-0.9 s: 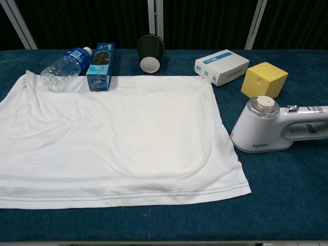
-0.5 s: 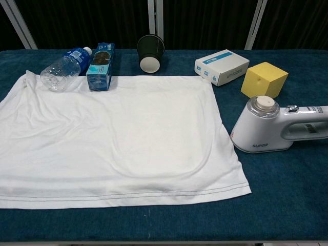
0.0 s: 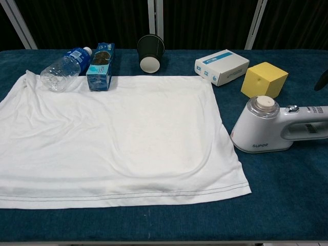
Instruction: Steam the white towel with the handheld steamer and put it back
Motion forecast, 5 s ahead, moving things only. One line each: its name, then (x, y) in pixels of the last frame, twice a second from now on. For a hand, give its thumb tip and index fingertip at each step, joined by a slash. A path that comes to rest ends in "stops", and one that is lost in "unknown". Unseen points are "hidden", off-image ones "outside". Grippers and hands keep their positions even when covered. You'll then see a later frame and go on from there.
white handheld steamer: (282, 126) (282, 126) (282, 126) (282, 127) (283, 129) (283, 125) (276, 107) (253, 86) (221, 80) (195, 95) (177, 120)
left robot hand: outside outside outside outside outside outside outside outside (49, 134)/(78, 110) (62, 149)/(88, 131) (63, 152)/(89, 134)
right robot hand: (327, 121)/(316, 89) (318, 132)/(300, 104) (304, 139)/(290, 109) (298, 145)/(290, 112) (302, 156)/(295, 119) (301, 154)/(297, 116) (288, 130)/(287, 95) (262, 103)/(262, 69) (228, 95)/(228, 62) (202, 108)/(198, 79) (187, 132)/(180, 104)

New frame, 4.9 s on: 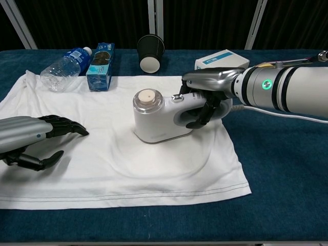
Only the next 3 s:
white handheld steamer: (178, 114) (175, 143) (186, 90) (180, 110) (196, 136) (247, 125) (282, 117)
left robot hand: (63, 152)/(88, 134) (65, 152)/(90, 134) (66, 152)/(91, 134) (67, 150)/(92, 133) (67, 149)/(93, 131) (45, 121)/(70, 101) (15, 98)/(40, 77)
right robot hand: (187, 126)/(180, 99) (188, 155)/(177, 124) (191, 103)/(191, 75) (188, 123)/(183, 95) (208, 149)/(200, 119) (259, 141)/(256, 110) (298, 138)/(290, 103)

